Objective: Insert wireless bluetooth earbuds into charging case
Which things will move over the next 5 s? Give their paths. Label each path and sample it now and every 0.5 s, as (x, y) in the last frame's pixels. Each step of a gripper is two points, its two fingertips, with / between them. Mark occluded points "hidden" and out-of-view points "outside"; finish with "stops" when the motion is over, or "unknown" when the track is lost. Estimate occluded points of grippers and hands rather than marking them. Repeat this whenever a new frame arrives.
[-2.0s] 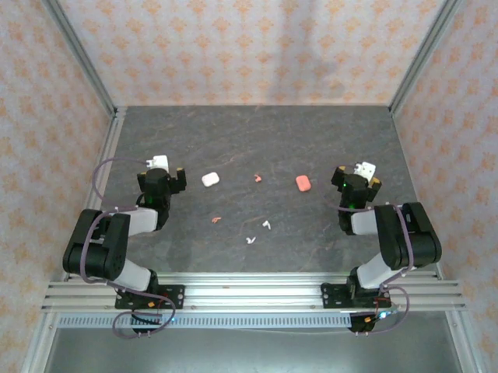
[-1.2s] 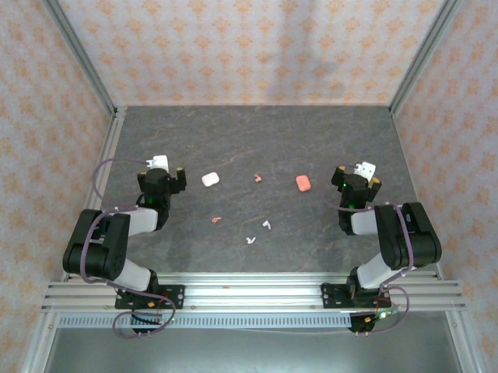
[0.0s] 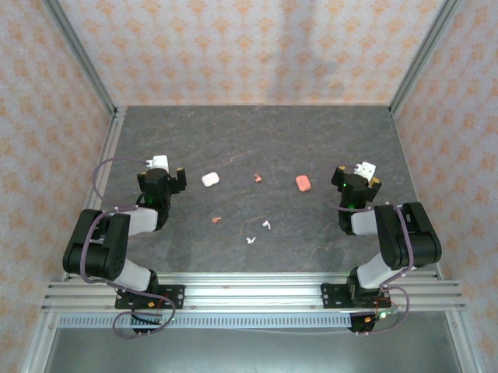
white charging case: (210, 180) (210, 180) (210, 180) (210, 180) (210, 180) (210, 180) (211, 181) (224, 178) (234, 168) (237, 155) (240, 145)
robot's left gripper: (150, 170)/(178, 168) (151, 162)/(178, 160) (134, 158)/(163, 150) (141, 186)/(168, 175) (133, 193)/(162, 181) (140, 202)/(168, 191) (144, 203)/(171, 193) (157, 198)/(183, 189) (196, 172)/(217, 172) (231, 151)/(246, 155) (238, 145)/(248, 147)
robot's right gripper: (344, 170)/(371, 175) (344, 170)/(371, 175) (337, 141)/(366, 146) (243, 155)/(267, 148) (208, 176)/(230, 164) (200, 181)/(221, 169) (205, 183)/(220, 173) (216, 184)/(230, 180) (226, 147)/(240, 151) (231, 134)/(244, 141) (234, 138)/(246, 145)

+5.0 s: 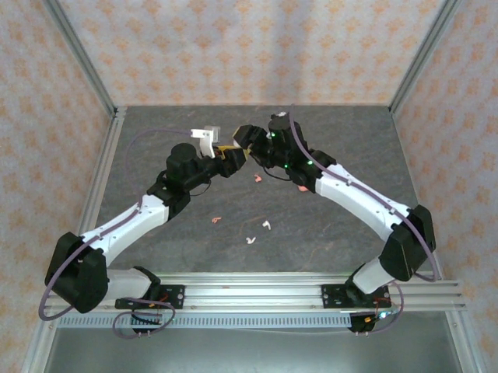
white charging case: (240, 145) (241, 138) (240, 123) (243, 114) (247, 110) (254, 124) (261, 138) (263, 153) (258, 152) (255, 152) (254, 155)
robot's left gripper: (238, 145)/(248, 147) (245, 142)/(247, 143) (237, 123)/(239, 123) (248, 110)/(249, 110) (248, 109)/(249, 109) (244, 110)/(247, 109) (215, 131)/(236, 134) (240, 161)/(250, 168) (248, 151)/(253, 153) (251, 151)/(254, 152) (250, 155)/(250, 155)
robot's right gripper: (234, 138)/(246, 145) (237, 137)/(250, 144) (262, 107)/(275, 114) (256, 102)/(261, 108) (251, 107)/(253, 110) (248, 107)/(248, 107) (265, 125)/(266, 125) (267, 154)/(269, 154) (262, 148)/(263, 148) (260, 150)/(261, 149) (258, 153)/(261, 150)

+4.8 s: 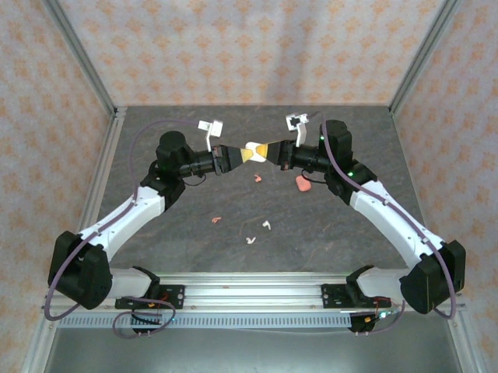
white charging case: (255, 152) (252, 161) (240, 172) (213, 173) (195, 176) (191, 182) (189, 185) (189, 185) (192, 186) (197, 187) (207, 186)
white earbud: (251, 240) (251, 240) (251, 240) (251, 240) (251, 240) hidden hidden (251, 227) (259, 204) (268, 198) (270, 197)
robot's left gripper: (252, 152)/(253, 153) (246, 162)/(246, 163) (234, 174)/(234, 174) (205, 177)/(205, 177) (189, 180)/(190, 180) (186, 188)/(186, 188) (187, 188)/(188, 188) (188, 188)/(188, 188) (190, 189)/(190, 189) (195, 191)/(195, 191) (212, 187)/(212, 187)
robot's right gripper: (260, 150)/(261, 149) (256, 153)/(261, 149) (258, 152)/(265, 148) (259, 203)/(268, 199) (241, 245)/(250, 235) (240, 248)/(249, 236) (247, 246)/(253, 238) (251, 232)/(255, 229) (252, 200)/(257, 200) (261, 191)/(271, 194) (269, 182)/(272, 182)

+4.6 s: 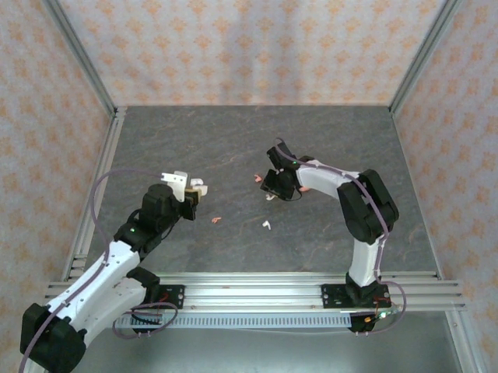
white charging case: (198, 187) (209, 186) (221, 185) (230, 184) (230, 184) (229, 184) (231, 184) (235, 186) (240, 188) (243, 192) (247, 197)
robot's left gripper: (196, 190)/(197, 190) (219, 189)/(220, 189) (228, 185)/(229, 186) (229, 185)/(230, 186) (228, 185)/(228, 185) (227, 185)/(227, 185) (228, 187)/(228, 187) (229, 187)/(229, 187) (240, 191)/(240, 192) (244, 196)/(244, 196) (243, 200)/(243, 200)
robot's right gripper: (264, 191)/(273, 193) (271, 187)/(272, 187) (276, 192)/(276, 192) (276, 203)/(276, 203) (281, 190)/(281, 190) (274, 193)/(274, 193) (273, 197)/(273, 197) (268, 210)/(269, 210) (265, 194)/(277, 195) (262, 197)/(274, 197) (262, 198)/(272, 198)

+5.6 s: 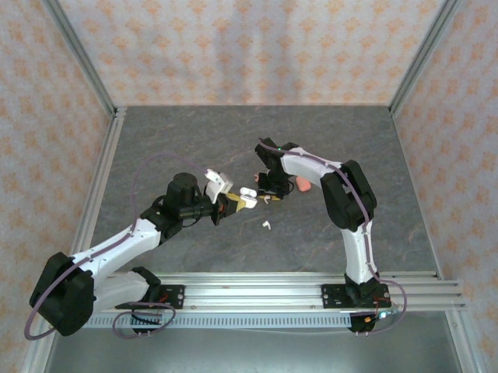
white charging case: (247, 197) (247, 197) (245, 193) (243, 184) (242, 173) (241, 170) (244, 163) stops
white earbud: (266, 199) (266, 200) (267, 186) hidden hidden hidden hidden hidden hidden hidden hidden
robot's left gripper: (243, 200)/(243, 200) (243, 200)/(243, 200) (242, 197)/(242, 197) (239, 182)/(239, 183) (239, 178)/(240, 178) (238, 175)/(238, 175) (242, 167)/(242, 167) stops
robot's right gripper: (262, 198)/(271, 198) (264, 198)/(269, 198) (265, 186)/(270, 186) (267, 163)/(272, 163) (267, 155)/(271, 156) (254, 152)/(258, 152) (248, 150)/(251, 150) (242, 152)/(246, 152) (240, 155)/(243, 155) stops

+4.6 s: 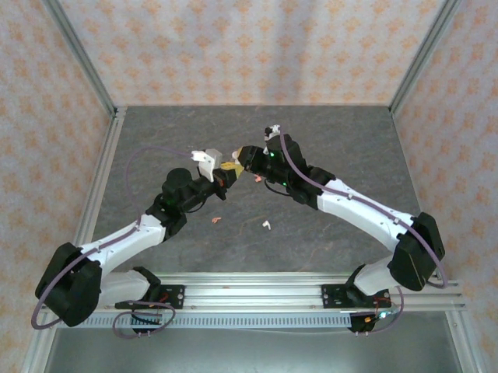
white charging case: (241, 161) (241, 161) (241, 161) (237, 162) (228, 168) (216, 180) (212, 185) (209, 187) (210, 188) stops
white earbud: hidden hidden hidden hidden (225, 169) (213, 182) (209, 188) (205, 189) (207, 190) stops
robot's left gripper: (240, 164)/(240, 164) (239, 164)/(239, 164) (239, 165)/(239, 165) (237, 164)/(238, 164) (224, 176)/(224, 177) (211, 186)/(211, 187) (207, 193)/(207, 193) (204, 195)/(204, 195) (205, 196)/(205, 196) stops
robot's right gripper: (239, 154)/(243, 154) (238, 156)/(242, 156) (239, 158)/(245, 158) (238, 157)/(247, 157) (241, 159)/(253, 157) (254, 155)/(266, 154) (263, 189)/(271, 190) (259, 219)/(264, 219) (262, 216)/(273, 214) stops

